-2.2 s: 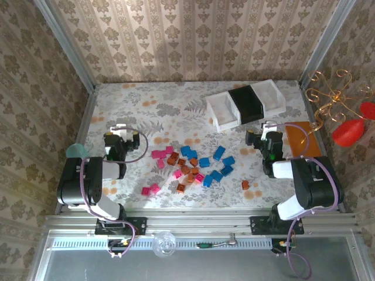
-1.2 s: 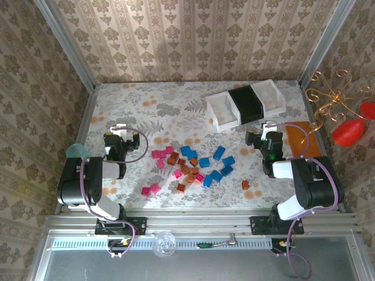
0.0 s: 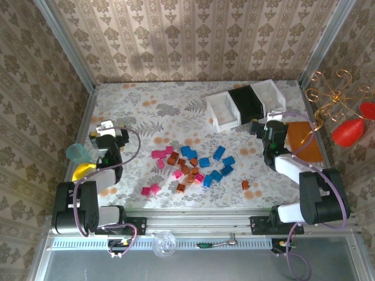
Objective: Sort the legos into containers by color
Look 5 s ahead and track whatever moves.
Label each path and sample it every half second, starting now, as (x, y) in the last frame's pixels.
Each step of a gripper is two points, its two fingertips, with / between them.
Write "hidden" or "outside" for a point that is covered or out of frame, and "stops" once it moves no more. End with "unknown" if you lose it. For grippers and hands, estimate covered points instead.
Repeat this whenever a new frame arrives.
white and black three-bin container: (246, 105) (246, 105) (246, 105) (241, 106) (218, 113) (205, 117) (199, 119) stops
robot's left gripper: (95, 130)/(117, 123) (79, 147)/(86, 129) (93, 127)/(100, 114) (123, 139)/(132, 132) (128, 148)/(137, 142) (127, 153)/(137, 146) (127, 154)/(140, 147) (137, 157)/(150, 152) (144, 159)/(156, 155) (146, 160)/(158, 156) (147, 162)/(160, 157)
robot's right gripper: (261, 118)/(282, 122) (253, 107)/(271, 116) (237, 103)/(253, 108) (230, 110)/(237, 111) (206, 115)/(209, 116) (187, 121)/(191, 121) (181, 121)/(195, 123) (226, 153)/(242, 156) (242, 180)/(256, 182) (242, 180)/(248, 181) (233, 134)/(238, 135)

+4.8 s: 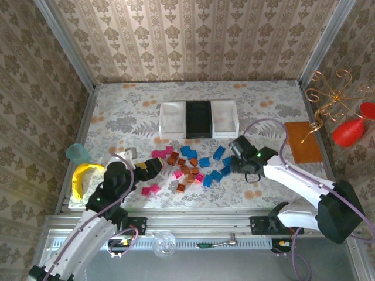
pink lego brick: (145, 191) (145, 191) (145, 191) (145, 191) hidden hidden hidden hidden hidden hidden (175, 126)
robot's left gripper: (146, 160)/(159, 156) (142, 166)/(156, 159) (137, 174)/(151, 166) (136, 186)/(148, 180) (136, 193)/(149, 189) (139, 190)/(153, 187) (142, 184)/(153, 183) (145, 184)/(153, 183) (153, 167)/(159, 166) (167, 120)/(173, 119) (166, 110)/(179, 108)
robot's right gripper: (237, 161)/(242, 162) (227, 116)/(231, 117) (224, 109)/(235, 113) (223, 127)/(235, 130) (225, 128)/(237, 132) (228, 128)/(240, 132) (229, 129)/(241, 133) (229, 129)/(241, 134) (230, 130)/(242, 135) (231, 134)/(244, 139) (231, 148)/(242, 152)

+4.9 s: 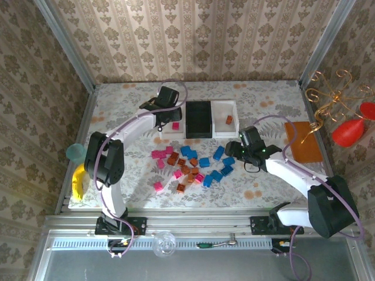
long blue lego brick: (219, 153) (219, 153) (219, 153) (214, 141) (209, 129) (204, 118) (201, 119) (198, 120) (195, 121) stops
robot's left gripper: (167, 111)/(178, 109) (158, 110)/(178, 106) (151, 139)/(170, 136) (148, 147)/(167, 144) (146, 149)/(164, 146) (146, 152)/(164, 148) (147, 155)/(165, 151) (147, 156)/(165, 152) (147, 159)/(165, 155) stops
robot's right gripper: (231, 145)/(243, 149) (225, 147)/(237, 151) (217, 140)/(228, 144) (216, 144)/(226, 148) (218, 140)/(224, 142) (203, 107)/(209, 107) (196, 103)/(207, 104) (206, 110)/(220, 112) (223, 150)/(236, 153) (200, 155)/(215, 154) (200, 158)/(212, 157)

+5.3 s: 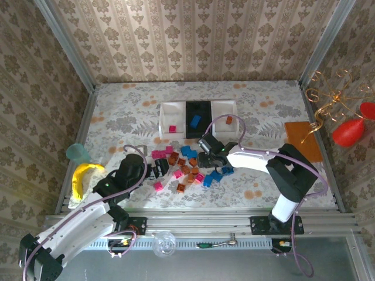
pink lego brick: (158, 186) (158, 186) (158, 186) (158, 186) hidden hidden hidden hidden (176, 118) stops
robot's left gripper: (147, 161)/(165, 157) (146, 162)/(164, 158) (141, 165)/(158, 160) (150, 175)/(165, 172) (153, 183)/(166, 181) (154, 182)/(161, 182) (157, 157)/(163, 156) (165, 119)/(171, 117) (166, 109)/(180, 106) (164, 124)/(184, 122) (160, 155)/(178, 153)
robot's right gripper: (202, 156)/(211, 156) (202, 122)/(210, 123) (195, 107)/(206, 110) (199, 113)/(213, 116) (206, 124)/(220, 127) (207, 125)/(221, 129) (212, 129)/(225, 133) (219, 139)/(232, 143) (225, 150)/(238, 154) (227, 151)/(241, 155) (223, 153)/(239, 157)

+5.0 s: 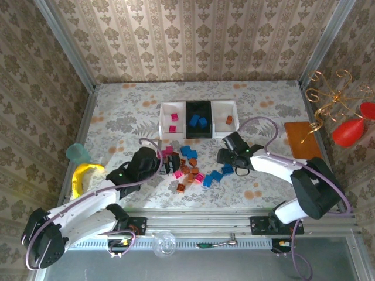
blue lego brick: (229, 163) hidden hidden hidden (202, 120) hidden (204, 115) (204, 115) hidden hidden (204, 115)
orange lego brick: (181, 188) (181, 188) (181, 188) (181, 188) (181, 188) (181, 188) hidden hidden hidden hidden (220, 128)
robot's left gripper: (160, 155)/(178, 153) (158, 156)/(176, 154) (153, 159)/(172, 157) (152, 163)/(170, 160) (159, 170)/(177, 170) (172, 182)/(187, 186) (180, 181)/(191, 185) (185, 176)/(192, 178) (213, 117)/(219, 119) (221, 109)/(234, 110) (210, 107)/(228, 109)
robot's right gripper: (223, 153)/(239, 157) (224, 157)/(238, 158) (223, 147)/(232, 148) (196, 112)/(205, 112) (194, 102)/(207, 105) (207, 119)/(222, 122) (214, 124)/(228, 127) (224, 130)/(239, 134) (234, 143)/(249, 147) (235, 146)/(249, 151) (231, 150)/(245, 155)

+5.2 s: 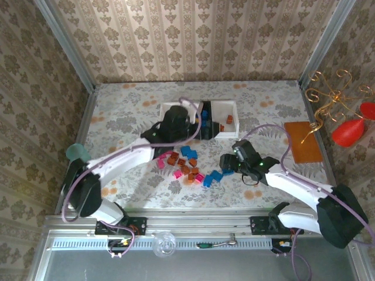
blue lego brick: (227, 170) hidden hidden hidden hidden (195, 123) (196, 126) (196, 129) stops
robot's left gripper: (202, 117)/(219, 120) (182, 150)/(199, 155) (172, 156)/(190, 159) (167, 156)/(185, 159) (162, 161)/(181, 164) (160, 163)/(179, 166) (163, 168)/(177, 169) (156, 163)/(167, 161) (158, 160)/(167, 159) (160, 156)/(165, 156) (170, 117)/(175, 116)
robot's right gripper: (225, 156)/(241, 160) (222, 162)/(237, 164) (227, 163)/(242, 165) (225, 157)/(235, 158) (198, 114)/(207, 114) (190, 106)/(204, 109) (200, 117)/(215, 120) (206, 126)/(221, 129) (207, 126)/(221, 129) (208, 129)/(223, 132) (213, 136)/(228, 139)

